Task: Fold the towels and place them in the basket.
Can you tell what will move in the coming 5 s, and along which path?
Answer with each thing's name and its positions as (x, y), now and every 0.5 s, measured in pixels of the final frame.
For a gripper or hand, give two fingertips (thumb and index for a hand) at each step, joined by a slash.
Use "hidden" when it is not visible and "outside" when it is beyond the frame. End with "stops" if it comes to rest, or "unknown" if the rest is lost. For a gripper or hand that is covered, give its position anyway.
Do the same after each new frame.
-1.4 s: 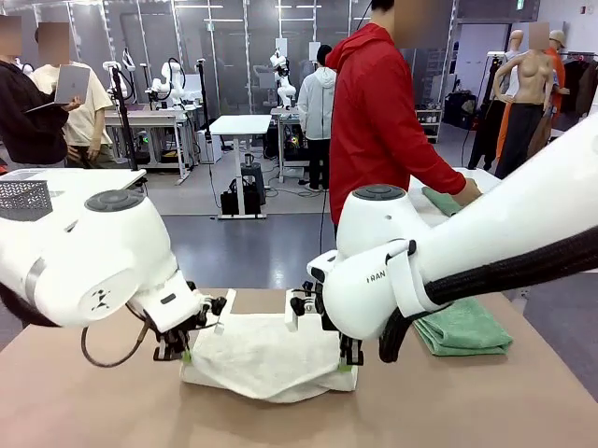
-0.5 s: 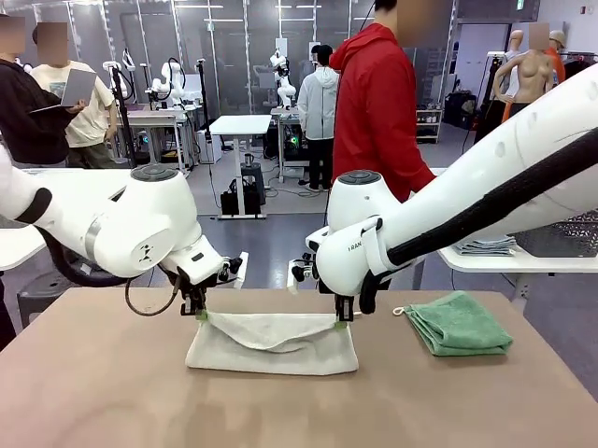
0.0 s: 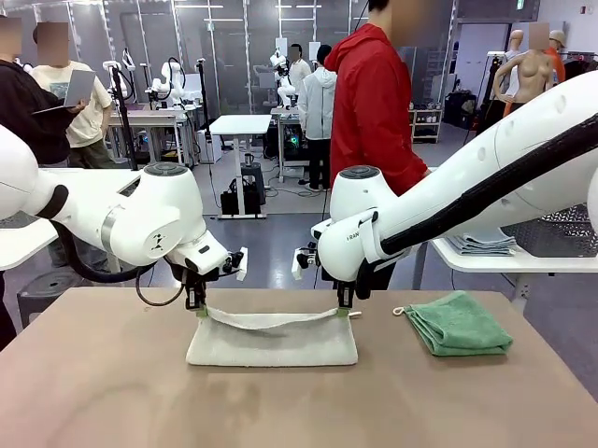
green towel: hidden hidden hidden (431, 174) (436, 182) (442, 192) (443, 195) (443, 195) (443, 195) hidden hidden
hand on the left: outside outside outside (422, 182)/(426, 188) outside (435, 196)/(428, 207) (438, 194)/(432, 206) (447, 195)/(442, 205) outside outside (459, 198)/(458, 209)
hand on the right: (429, 174)/(435, 172) (426, 167)/(435, 166) (424, 161)/(435, 160) (427, 159)/(439, 159) (436, 169)/(448, 171) (442, 189)/(454, 191) (438, 193)/(446, 193) outside outside outside (451, 189)/(462, 192)
robot's left gripper: (202, 312)/(202, 311) (197, 316)/(198, 314) (198, 323)/(199, 316) (198, 322)/(201, 300) (195, 312)/(200, 283) (163, 290)/(175, 259) (158, 281)/(168, 251) (138, 267)/(154, 237) (136, 272)/(154, 243) stops
robot's right gripper: (343, 311)/(343, 313) (349, 313)/(349, 315) (348, 312)/(347, 317) (346, 300)/(344, 316) (345, 282)/(338, 301) (385, 255)/(353, 272) (396, 276)/(358, 287) (397, 272)/(359, 283) (397, 281)/(359, 287) (385, 314)/(349, 309) (374, 334)/(339, 329)

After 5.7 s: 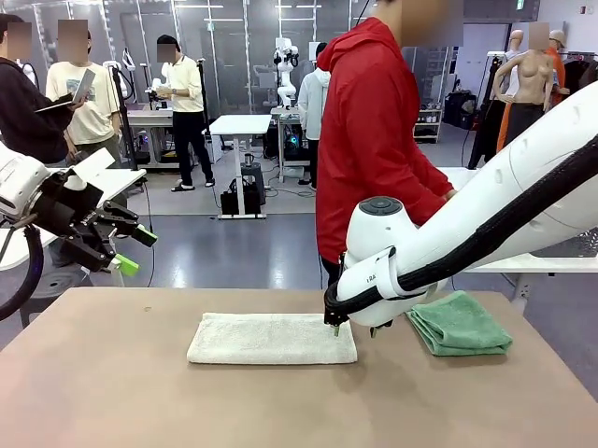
white towel: (272, 339) (272, 339) (272, 339) (272, 339) (272, 339) (272, 339) (275, 339) (291, 338) (319, 336) (304, 336) (288, 337)
hand on the right: (450, 197)/(459, 196) (445, 201)/(453, 199) (439, 203)/(449, 200) (434, 205)/(445, 201) (431, 206)/(443, 202) outside outside outside outside outside outside
robot's right gripper: (372, 335)/(338, 333) (366, 335)/(333, 333) (362, 338)/(334, 336) (359, 335)/(336, 334) (359, 337)/(337, 335) (352, 338)/(341, 337) (347, 338)/(345, 338) (364, 333)/(362, 333) (385, 315)/(383, 315) (322, 307)/(321, 307) (278, 320)/(276, 320)

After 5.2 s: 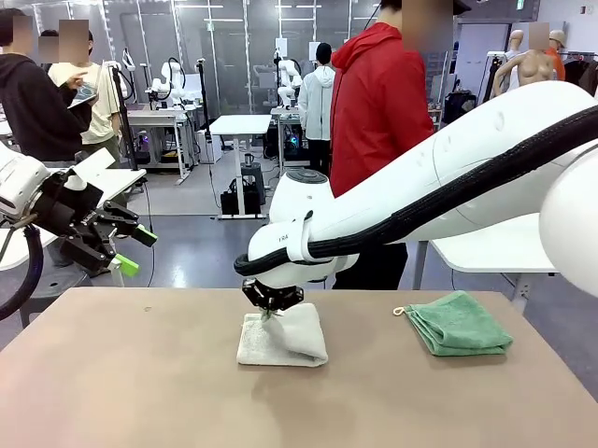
hand on the left: outside outside outside outside outside outside (372, 254)/(364, 263) outside outside (256, 259)/(250, 266) (242, 259)/(237, 265)
robot's right gripper: (265, 317)/(263, 316) (251, 316)/(249, 316) (255, 320)/(236, 314) (288, 311)/(262, 304) (329, 301)/(301, 294) (329, 302)/(301, 294) (329, 302)/(300, 294) (329, 303)/(300, 295) (331, 319)/(304, 311) (326, 331)/(300, 321) (320, 338)/(295, 328)

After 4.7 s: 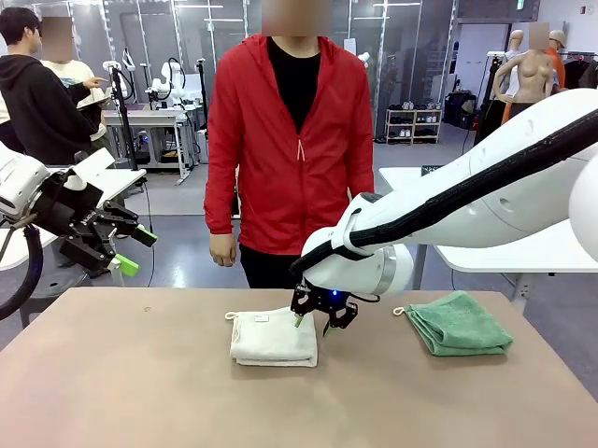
white towel: (275, 337) (275, 337) (275, 337) (275, 337) (302, 324) (347, 303) (384, 286) (413, 286) (426, 290) (430, 294) (436, 296)
hand on the left: (234, 259)/(229, 266) (248, 259)/(243, 265) (295, 259)/(289, 268) (303, 259)/(297, 266) (299, 261)/(295, 267) (289, 265)/(284, 271) stops
hand on the right: outside outside (401, 253)/(405, 260) (404, 259)/(409, 267) (398, 262)/(403, 270) (385, 264)/(389, 270) outside (378, 264)/(380, 271) stops
robot's right gripper: (324, 334)/(298, 324) (315, 339)/(294, 330) (305, 337)/(301, 335) (304, 336)/(302, 335) (304, 336)/(302, 335) (341, 287)/(339, 287) (389, 254)/(387, 253) (421, 256)/(419, 255) (428, 256)/(426, 256) (426, 260)/(424, 259) (442, 264)/(440, 263)

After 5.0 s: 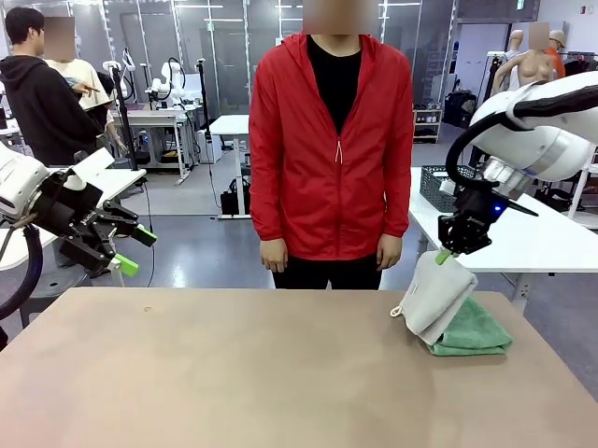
white towel: (436, 296) (458, 298) (463, 319) (466, 321) (467, 322) (467, 322) (467, 322) (467, 322) (467, 322) (467, 322) (456, 313)
hand on the left: (286, 265)/(281, 272) (287, 265)/(282, 272) (287, 265)/(282, 272) (290, 265)/(286, 272) (293, 267)/(289, 273) (293, 266)/(288, 273) (292, 265)/(288, 272) (297, 263)/(293, 269) (304, 259)/(298, 265) (310, 256)/(304, 262) (289, 267)/(284, 273)
hand on the right: (377, 264)/(379, 271) (377, 262)/(378, 269) (376, 260)/(377, 267) (377, 260)/(379, 266) (380, 261)/(382, 268) (382, 264)/(384, 271) (382, 264)/(384, 272) (407, 266)/(416, 275) (439, 268)/(456, 279) (470, 270)/(497, 284) (464, 279)/(488, 287)
robot's right gripper: (442, 264)/(440, 263) (471, 269)/(470, 268) (481, 302)/(480, 300) (496, 312)/(481, 297) (517, 300)/(488, 289) (520, 201)/(486, 193) (547, 160)/(506, 155) (549, 169)/(507, 165) stops

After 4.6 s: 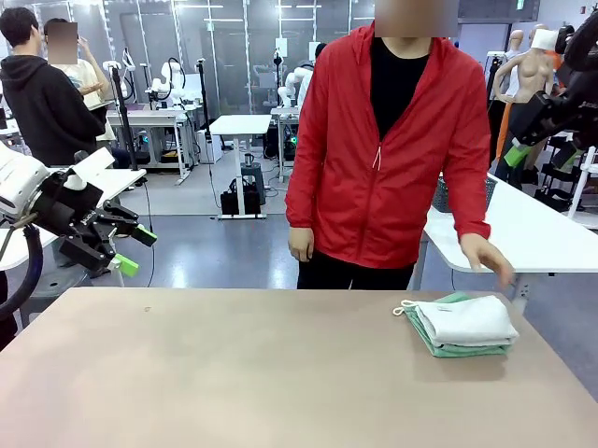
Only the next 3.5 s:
white towel: (467, 322) (453, 311) (437, 292) (435, 204) (459, 161) (457, 181) stops
green towel with loop: (459, 328) (450, 319) (440, 300) (439, 207) (455, 167) (457, 188) stops
hand on the left: (311, 256)/(306, 261) (284, 270)/(278, 276) (261, 284)/(255, 291) (319, 287)/(313, 298) (351, 263)/(344, 271) (376, 245)/(369, 252) (393, 249)/(386, 257) (400, 246)/(392, 256)
hand on the right: (477, 271)/(505, 285) (460, 282)/(484, 288) (443, 276)/(461, 276) (437, 188)/(443, 183) (443, 155)/(450, 159) (449, 172)/(459, 169) (404, 175)/(411, 171) outside

